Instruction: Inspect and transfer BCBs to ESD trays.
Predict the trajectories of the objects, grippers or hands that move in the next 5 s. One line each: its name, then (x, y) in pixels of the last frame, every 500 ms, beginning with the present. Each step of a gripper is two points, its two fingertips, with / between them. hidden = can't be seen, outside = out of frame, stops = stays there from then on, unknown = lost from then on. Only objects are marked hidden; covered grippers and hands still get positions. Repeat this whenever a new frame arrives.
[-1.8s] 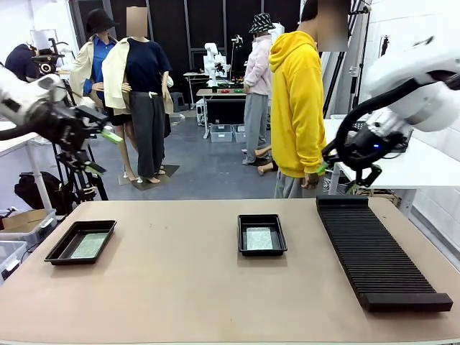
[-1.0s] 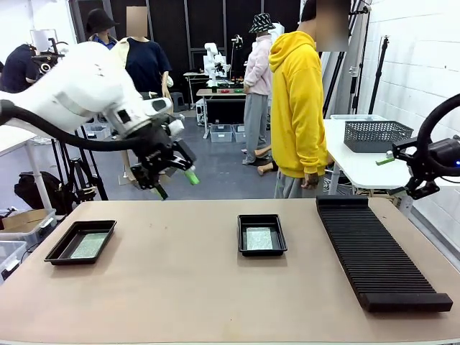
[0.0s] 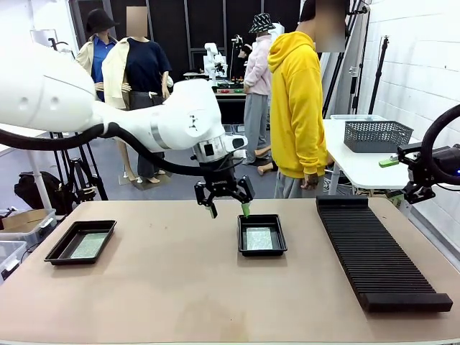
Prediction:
black tray with green circuit board: (262, 235) (262, 235) (262, 235) (262, 235) (262, 235) (262, 235) (263, 234) (263, 234) (263, 234) (253, 233) (231, 233)
robot's left gripper: (247, 215)/(217, 217) (260, 213)/(231, 217) (258, 224)/(229, 229) (253, 226)/(226, 232) (254, 230)/(228, 235) (250, 233)/(235, 236) (244, 234)/(242, 235) (244, 235)/(243, 235) (244, 235)/(243, 235) (237, 233)/(236, 234) (215, 236)/(214, 236)

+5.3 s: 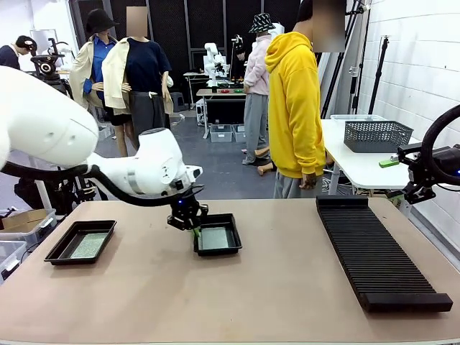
black tray with green circuit board: (216, 234) (187, 237) (161, 239) (149, 241) (141, 243) (137, 243) stops
robot's left gripper: (199, 236)/(198, 236) (167, 237)/(166, 237) (142, 237)/(141, 237) (131, 240)/(130, 240) (120, 242)/(120, 242) (118, 242)/(117, 242) (122, 239)/(111, 240) (120, 222)/(95, 225) (107, 204)/(80, 214) (103, 200)/(79, 213) (104, 200)/(81, 213)

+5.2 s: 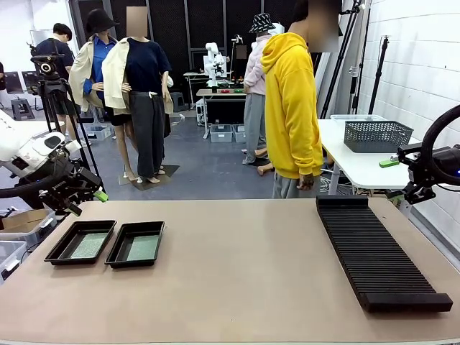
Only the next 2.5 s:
robot's left gripper: (104, 200)/(80, 213) (104, 200)/(80, 213) (60, 181)/(51, 208) (41, 170)/(45, 201) stops

